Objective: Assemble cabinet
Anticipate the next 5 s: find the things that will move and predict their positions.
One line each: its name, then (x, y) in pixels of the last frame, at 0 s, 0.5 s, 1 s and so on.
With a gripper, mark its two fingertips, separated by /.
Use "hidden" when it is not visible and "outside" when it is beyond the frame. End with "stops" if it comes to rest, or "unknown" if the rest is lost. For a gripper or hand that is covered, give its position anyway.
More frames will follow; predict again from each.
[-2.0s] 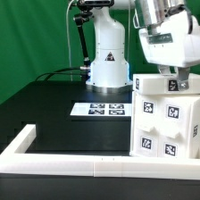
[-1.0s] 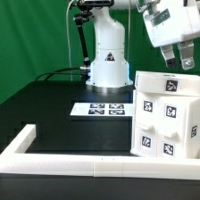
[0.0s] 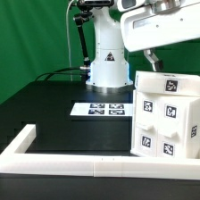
white cabinet top block: (171, 84) (171, 84) (171, 84) (171, 84) (171, 84) (170, 84) (167, 84) (165, 85) (165, 85) stops
white cabinet body with doors: (167, 126) (167, 126) (167, 126) (167, 126) (167, 126) (167, 126) (165, 126) (164, 126) (163, 126) (163, 126) (167, 126)
gripper: (162, 70)/outside (160, 71)/outside (164, 72)/(195, 62) (167, 75)/(176, 66) (171, 80)/(166, 72) (168, 84)/(165, 76) (162, 84)/(162, 77) (154, 85)/(168, 77) (149, 84)/(172, 78) (147, 83)/(175, 78) (149, 82)/(180, 80)

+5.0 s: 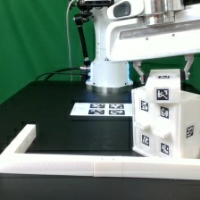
white cabinet top block: (163, 86) (167, 85) (173, 85) (179, 84) (184, 85) (187, 85) stops
white cabinet body with doors: (167, 126) (172, 126) (179, 126) (183, 126) (184, 126) stops
gripper: (149, 82)/(180, 80) (156, 81)/(184, 81) (167, 80)/(188, 82) (179, 79)/(190, 83) (179, 77)/(191, 81) (181, 62)/(197, 62) (171, 65)/outside (166, 68)/outside (167, 71)/outside (175, 73)/(198, 66) (184, 75)/(191, 67)

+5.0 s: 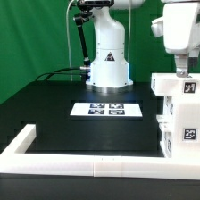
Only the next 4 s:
white cabinet top block: (187, 85) (187, 85) (187, 85) (187, 84) (186, 85) (186, 85) (186, 85) (183, 86) (181, 86)
white cabinet body with doors: (185, 126) (185, 126) (185, 126) (185, 126) (184, 126) (184, 126) (184, 126) (181, 127) (180, 127)
gripper: (184, 75)/(191, 67) (185, 79)/(182, 70) (186, 86)/(182, 76) (183, 85)/(182, 77) (176, 84)/(189, 77) (171, 82)/(195, 78) (169, 81)/(198, 79) (166, 80)/(197, 80) (160, 61)/outside

